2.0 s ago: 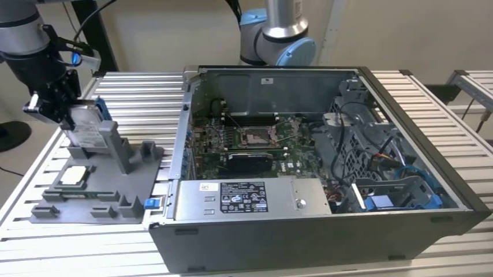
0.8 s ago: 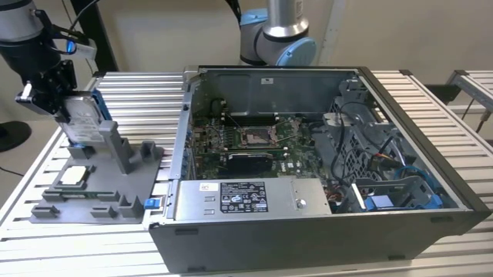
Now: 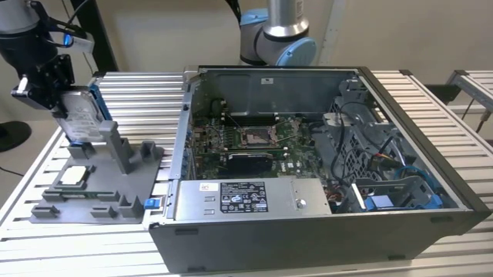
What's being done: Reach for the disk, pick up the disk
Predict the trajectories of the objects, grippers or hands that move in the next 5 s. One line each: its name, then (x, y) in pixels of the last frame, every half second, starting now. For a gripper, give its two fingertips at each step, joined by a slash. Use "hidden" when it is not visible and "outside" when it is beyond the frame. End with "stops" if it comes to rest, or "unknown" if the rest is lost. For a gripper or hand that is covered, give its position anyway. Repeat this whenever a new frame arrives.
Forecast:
hard disk in blue caddy: (85, 115) (84, 113) (82, 111) (81, 108) (80, 106) (78, 104) (78, 102) (76, 100) (75, 98) (74, 96) (73, 93)
gripper: (66, 113)/(66, 113) (65, 111)/(65, 111) (63, 108)/(63, 108) (62, 106)/(62, 106) (61, 104)/(61, 104) (59, 101)/(59, 101) (58, 99)/(58, 99) (57, 97)/(57, 97) (56, 95)/(56, 95) (54, 93)/(54, 93) (53, 91)/(53, 91)

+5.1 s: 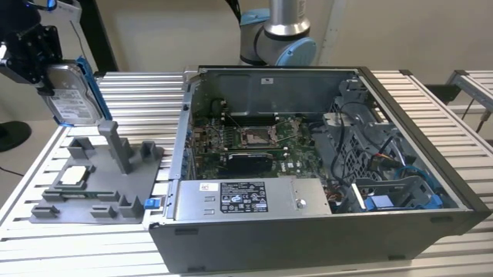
hard disk in blue caddy: (73, 93) (72, 90) (70, 88) (69, 85) (67, 82) (65, 78) (63, 76) (61, 72) (58, 67) (54, 60) (49, 51)
gripper: (53, 90)/(53, 90) (51, 88)/(51, 88) (50, 85)/(50, 85) (48, 82)/(48, 82) (46, 79)/(46, 79) (44, 75)/(44, 75) (42, 72)/(42, 72) (40, 69)/(40, 69) (36, 63)/(36, 63) (32, 56)/(32, 56) (27, 48)/(27, 48)

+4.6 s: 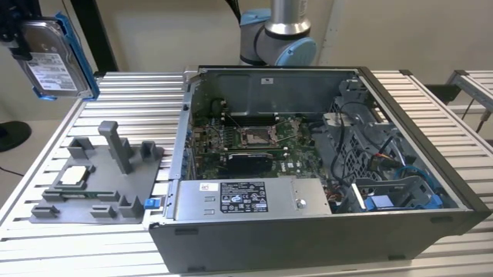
hard disk in blue caddy: (53, 58) (48, 50) (43, 40) (39, 34) (39, 33) (37, 29) (34, 23) (34, 22) stops
gripper: (32, 55)/(32, 55) (26, 46)/(26, 46) (20, 35)/(20, 35) (16, 29)/(16, 29) (16, 28)/(16, 28) (13, 23)/(13, 23) (10, 17)/(10, 17) (9, 17)/(9, 17) (9, 16)/(9, 16) (10, 16)/(10, 16) (14, 16)/(14, 16)

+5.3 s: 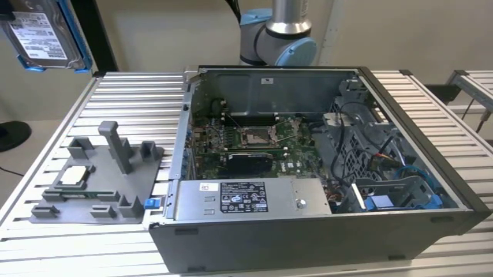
hard disk in blue caddy: (39, 21) (43, 21) (47, 21) (52, 21) (56, 21) (61, 22) (67, 22) (74, 22) (82, 22) (91, 22) (100, 22)
gripper: (17, 16)/(17, 16) (24, 16)/(24, 16) (30, 16)/(30, 16) (34, 16)/(34, 16) (38, 16)/(38, 16) (43, 16)/(43, 16) (50, 16)/(50, 16) (58, 16)/(58, 16) (67, 16)/(67, 16) (75, 16)/(75, 16) (84, 16)/(84, 16)

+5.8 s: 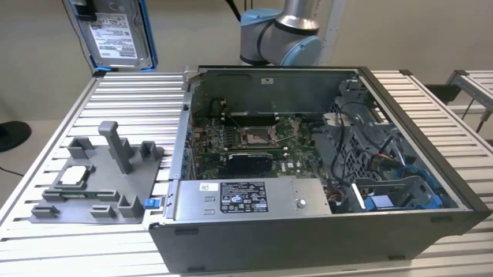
hard disk in blue caddy: (114, 22) (123, 22) (133, 22) (142, 22) (151, 22) (159, 22) (168, 22) (176, 22) (185, 22) (194, 22) (205, 22)
gripper: (101, 16)/(101, 16) (111, 16)/(111, 16) (120, 16)/(120, 16) (129, 16)/(129, 16) (138, 16)/(138, 16) (148, 16)/(148, 16) (157, 16)/(157, 16) (165, 17)/(165, 17) (175, 17)/(175, 17) (185, 17)/(185, 17) (195, 17)/(195, 17)

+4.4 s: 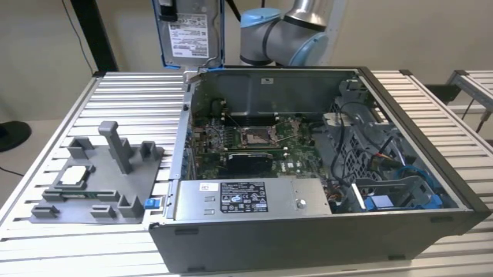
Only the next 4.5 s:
hard disk in blue caddy: (192, 22) (203, 22) (213, 22) (223, 22) (232, 22) (242, 22) (251, 22) (260, 22) (270, 22) (279, 22)
gripper: (183, 17)/(183, 17) (193, 17)/(193, 17) (203, 17)/(203, 17) (213, 17)/(213, 17) (223, 17)/(223, 17) (233, 17)/(233, 17) (243, 17)/(243, 17) (252, 17)/(252, 17) (261, 17)/(261, 17) (271, 17)/(271, 17)

